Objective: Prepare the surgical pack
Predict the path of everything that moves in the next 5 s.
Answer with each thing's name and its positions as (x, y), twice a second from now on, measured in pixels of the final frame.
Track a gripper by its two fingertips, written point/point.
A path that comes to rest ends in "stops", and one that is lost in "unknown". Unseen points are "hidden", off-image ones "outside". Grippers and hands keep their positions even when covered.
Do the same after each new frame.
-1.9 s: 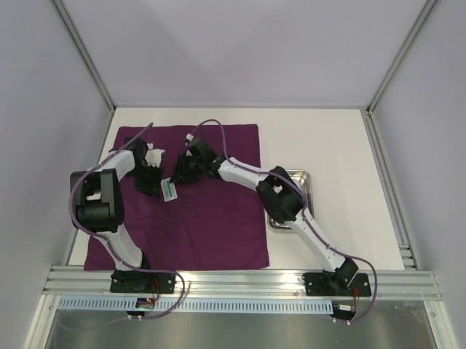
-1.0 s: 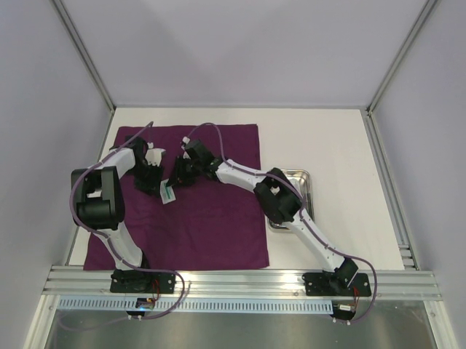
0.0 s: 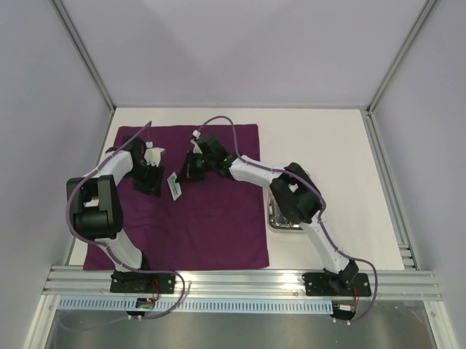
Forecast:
white and green packet: (174, 186) (240, 176) (298, 191) (300, 193) (301, 193) (301, 193) (301, 193) (302, 187) (302, 182) (297, 176) (286, 171)
steel instrument tray: (291, 201) (291, 201) (291, 201) (291, 201) (291, 201) (291, 201) (292, 201) (292, 195) (292, 189) (289, 183) (278, 179)
robot's right gripper: (178, 179)/(178, 179) (251, 166)/(251, 166) (300, 189)/(300, 189) (304, 182)/(308, 184) (303, 186)/(313, 187) (313, 204)/(319, 204) (312, 213)/(315, 213) (309, 211)/(310, 211) (313, 200)/(314, 200) (309, 193)/(310, 194) (299, 185)/(300, 185)

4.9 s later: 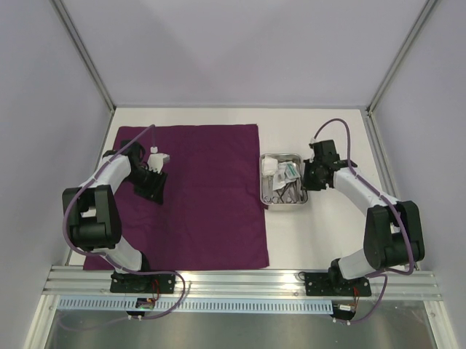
white and green packet: (291, 172) (271, 168) (259, 172) (248, 177) (246, 179) (246, 179) (246, 182) (246, 191) (235, 197) (207, 195) (197, 192)
steel instrument tray: (283, 180) (266, 177) (249, 182) (236, 188) (234, 190) (233, 189) (229, 189) (229, 190) (218, 191) (190, 190) (180, 188)
robot's left gripper: (153, 200)/(163, 203) (154, 200)/(163, 204) (153, 201)/(162, 204) (154, 200)/(164, 203) (175, 193)/(183, 199) (184, 198)/(191, 205) (188, 199)/(195, 206) (165, 194)/(174, 200) (135, 208)/(146, 212) (122, 207)/(134, 212) (113, 205)/(126, 209)
robot's right gripper: (302, 188)/(303, 188) (286, 182)/(286, 182) (268, 192)/(269, 192) (246, 204)/(255, 207) (246, 160)/(259, 156) (246, 168)/(252, 163) (247, 168)/(250, 166) (257, 175)/(257, 175) (249, 184)/(249, 184) (218, 179)/(218, 179) (205, 173)/(218, 167)

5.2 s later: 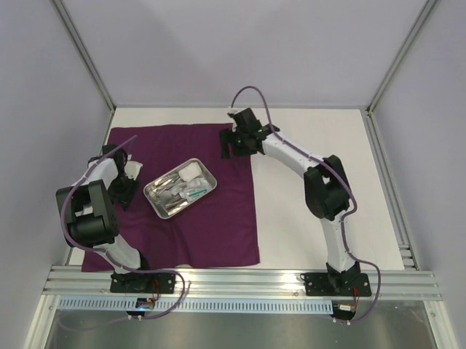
white and green packet: (197, 192) (197, 192) (202, 193) (234, 193) (256, 191) (257, 191) (257, 191) (254, 193) (249, 196) stops
steel instrument tray: (180, 188) (180, 188) (185, 188) (217, 185) (239, 182) (240, 182) (240, 182) (237, 185) (231, 189) stops
purple cloth: (175, 197) (175, 197) (181, 196) (209, 193) (224, 193) stops
robot's left gripper: (112, 205)/(125, 209) (112, 205)/(125, 210) (113, 204)/(126, 208) (134, 182)/(145, 188) (123, 193)/(138, 198) (124, 197)/(139, 202) (124, 197)/(139, 202) (124, 198)/(139, 203) (124, 197)/(139, 202) (123, 195)/(138, 201) (115, 207)/(132, 211)
robot's right gripper: (224, 156)/(242, 153) (241, 148)/(257, 150) (250, 155)/(250, 155) (305, 168)/(312, 173) (304, 169)/(318, 175) (263, 174)/(268, 174) (267, 172)/(273, 171) (269, 182)/(271, 182) (259, 185)/(260, 185) (266, 173)/(282, 171) (311, 158)/(325, 166)

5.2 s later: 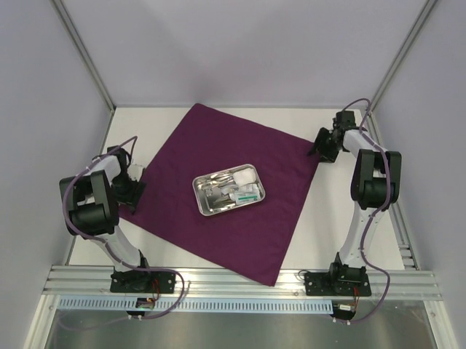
purple cloth: (224, 193) (228, 193) (229, 193) (229, 193) (229, 193) (229, 193) (229, 189) (227, 176) (227, 170) stops
robot's left gripper: (118, 209)/(133, 213) (117, 197)/(133, 203) (121, 179)/(136, 184) (116, 199)/(134, 205) (116, 204)/(135, 210) (117, 205)/(136, 212) (117, 204)/(136, 211) (131, 184)/(147, 192) (153, 157)/(167, 166) (155, 160)/(169, 169) (161, 165)/(174, 173)
robot's right gripper: (309, 155)/(319, 161) (317, 169)/(317, 169) (313, 173)/(328, 182) (233, 276)/(241, 257) (241, 301)/(244, 282) (236, 283)/(236, 283) (233, 248)/(233, 248) (221, 169)/(221, 169) (232, 143)/(232, 143) (237, 142)/(238, 142) (246, 134)/(261, 133)

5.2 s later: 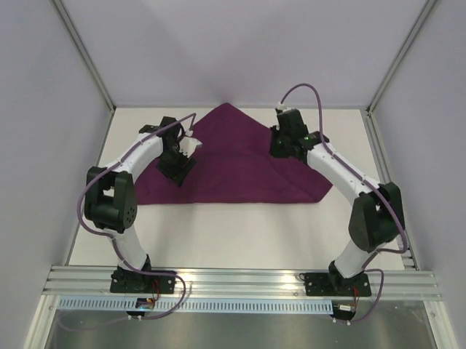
purple cloth: (226, 167) (226, 167) (226, 167) (224, 167) (214, 166) (204, 165) stops
robot's left gripper: (170, 177)/(181, 185) (176, 183)/(186, 190) (176, 183)/(187, 190) (177, 183)/(188, 189) (177, 181)/(188, 188) (177, 181)/(188, 187) (163, 174)/(176, 181) (121, 171)/(140, 172) (116, 191)/(134, 187) (127, 190)/(131, 189) (134, 185)/(134, 185)
robot's right gripper: (270, 153)/(270, 153) (271, 189)/(271, 189) (318, 168)/(333, 179) (317, 179)/(318, 180) (296, 158)/(296, 158) (209, 170)/(209, 170) (186, 184)/(198, 182) (195, 168)/(208, 164) (229, 183)/(241, 179) (239, 180)/(252, 177) (251, 176)/(265, 175)

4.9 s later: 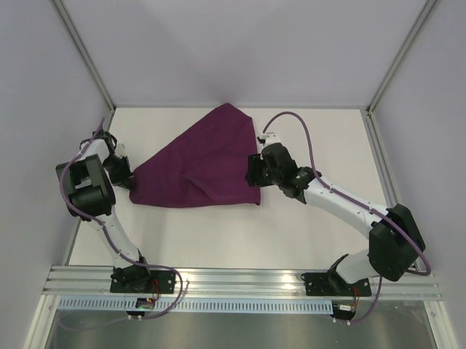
purple cloth: (205, 166) (210, 164) (222, 160) (224, 163) (224, 163) (224, 163) (226, 164) (226, 164) (226, 168) (225, 185) (225, 185)
robot's left gripper: (133, 188)/(133, 188) (157, 160)/(157, 160) (228, 169)/(228, 169) (243, 182)/(252, 191) (242, 166)/(249, 181) (187, 181)/(200, 186) (187, 180)/(200, 185) (184, 167)/(197, 170) (191, 187)/(200, 189) (182, 196)/(195, 201) (194, 165)/(206, 167)
robot's right gripper: (247, 177)/(260, 175) (245, 179)/(259, 179) (241, 180)/(253, 181) (249, 173)/(261, 178) (256, 161)/(270, 165) (252, 183)/(252, 183) (258, 187)/(263, 188) (256, 163)/(269, 165) (255, 182)/(256, 183) (255, 198)/(266, 199) (252, 163)/(263, 166)

